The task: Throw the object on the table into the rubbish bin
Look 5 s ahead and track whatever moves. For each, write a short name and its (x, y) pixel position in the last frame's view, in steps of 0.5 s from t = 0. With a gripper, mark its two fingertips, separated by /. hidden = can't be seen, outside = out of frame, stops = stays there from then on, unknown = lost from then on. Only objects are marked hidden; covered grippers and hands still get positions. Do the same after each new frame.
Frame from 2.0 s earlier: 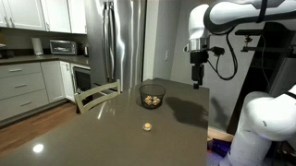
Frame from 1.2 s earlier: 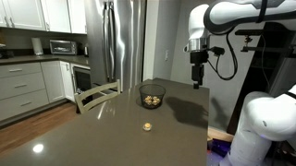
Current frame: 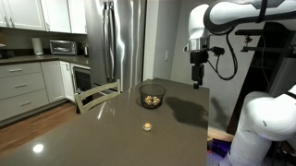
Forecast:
gripper: (200, 85)/(196, 89) (200, 85)/(196, 89) (200, 85)/(196, 89) (200, 85)/(196, 89) (192, 86)/(189, 91) (184, 86)/(181, 93) (173, 88)/(169, 95) (162, 91)/(158, 99) (154, 99)/(149, 107) (146, 100)/(140, 108) (148, 106)/(142, 115)

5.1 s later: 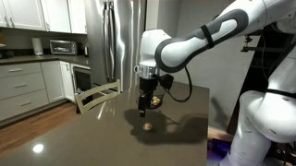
small orange and white cup: (147, 127) (147, 127) (147, 127) (147, 126) (149, 125) (150, 125) (150, 124) (150, 124) (151, 124) (152, 119) (153, 110)
gripper: (148, 107)/(143, 116) (150, 111)/(145, 121) (149, 114)/(144, 125) (148, 119)/(144, 126) (147, 120)/(145, 125) (147, 120)/(145, 125) (149, 117)/(144, 127) (151, 119)/(146, 128) (151, 122)/(149, 127) (153, 119)/(152, 122) (154, 109)/(153, 111)

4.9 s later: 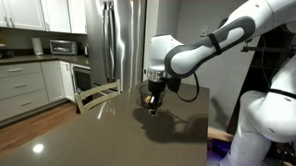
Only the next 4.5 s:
small orange and white cup: (154, 113) (153, 103) (151, 95) (152, 88) (153, 86) (155, 84) (154, 97) (153, 102) stops
gripper: (154, 112)/(153, 114) (153, 102)/(152, 104) (152, 94)/(151, 96) (154, 88)/(153, 89) (155, 86)/(153, 87) (156, 84)/(154, 85) (158, 81)/(153, 85) (159, 79)/(152, 84) stops

